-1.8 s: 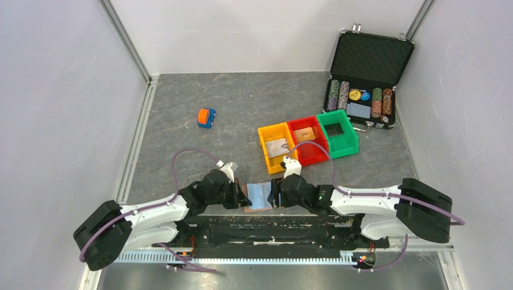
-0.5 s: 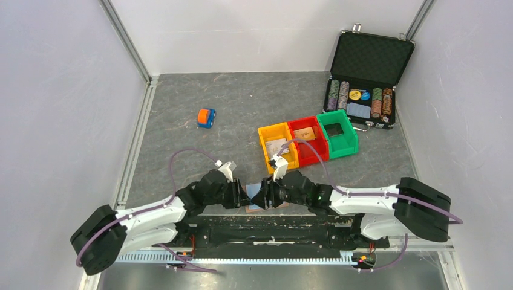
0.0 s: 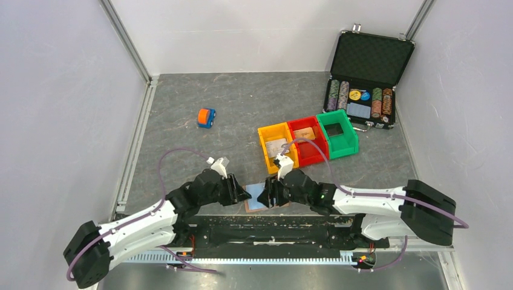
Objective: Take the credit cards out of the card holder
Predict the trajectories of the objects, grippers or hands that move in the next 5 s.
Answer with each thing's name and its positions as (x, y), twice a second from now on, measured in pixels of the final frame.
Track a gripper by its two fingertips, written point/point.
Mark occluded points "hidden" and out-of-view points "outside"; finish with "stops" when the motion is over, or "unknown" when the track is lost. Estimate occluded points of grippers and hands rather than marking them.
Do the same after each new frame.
robot's right gripper: (258, 198)/(268, 194) (268, 192)/(280, 188) (271, 195)/(284, 191) (269, 195)/(281, 192) (267, 197)/(277, 194) (264, 194)/(273, 192) (262, 193)/(268, 192) (261, 196)/(265, 195) stops

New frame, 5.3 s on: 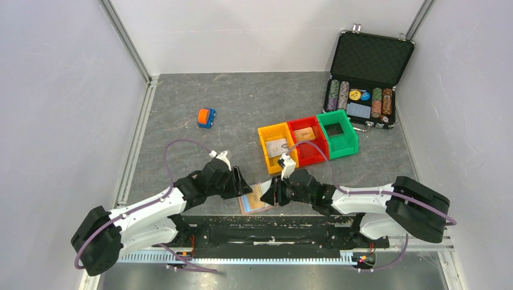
orange credit card: (256, 197) (257, 197) (257, 197) (258, 197) (259, 196) (264, 191) (271, 186) (267, 194) (264, 197) (265, 191) (261, 175)
robot's left gripper: (242, 192)/(251, 190) (243, 196)/(247, 196) (244, 198)/(247, 197) (244, 198)/(247, 197) (245, 198)/(247, 197) (244, 198)/(247, 197) (243, 192)/(253, 191) (254, 180)/(265, 184) (261, 189)/(263, 190) (264, 180)/(264, 180) (254, 166)/(254, 166)
robot's right gripper: (261, 198)/(265, 197) (262, 197)/(265, 196) (261, 199)/(265, 197) (261, 199)/(266, 197) (264, 200)/(264, 200) (270, 194)/(270, 194) (280, 189)/(280, 189) (275, 196)/(275, 196) (272, 198)/(272, 198) (274, 190)/(277, 185) (278, 186)/(280, 183)

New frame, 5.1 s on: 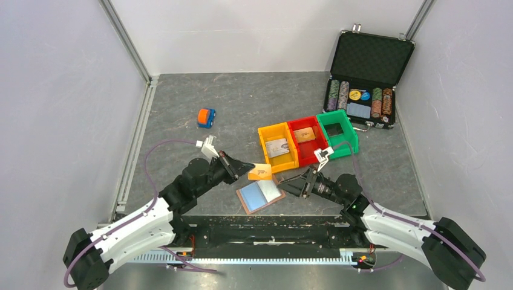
orange credit card: (260, 172) (263, 170) (264, 171) (264, 170) (272, 153) (294, 140) (309, 131) (307, 133) stops
robot's left gripper: (253, 164)/(253, 164) (256, 163)/(256, 163) (257, 164)/(257, 164) (255, 166)/(256, 165) (246, 174)/(256, 166) (223, 159)/(243, 159) (210, 161)/(232, 164) stops
robot's right gripper: (278, 184)/(280, 182) (275, 180)/(276, 180) (274, 179)/(274, 179) (274, 175)/(274, 175) (283, 158)/(283, 158) (317, 135)/(317, 135) (319, 135)/(319, 135) (314, 136)/(314, 136) (310, 134)/(310, 134) (311, 129)/(313, 130) (315, 124)/(318, 125)

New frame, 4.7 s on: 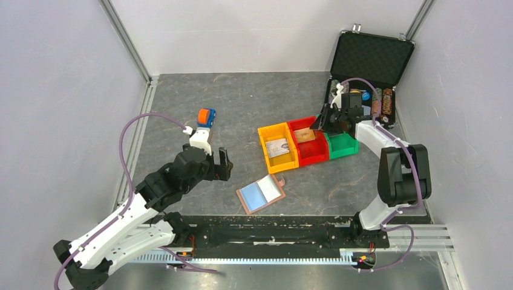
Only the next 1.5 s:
robot's right gripper: (312, 127)/(315, 128) (317, 120)/(323, 121) (317, 134)/(338, 131) (318, 149)/(338, 145)

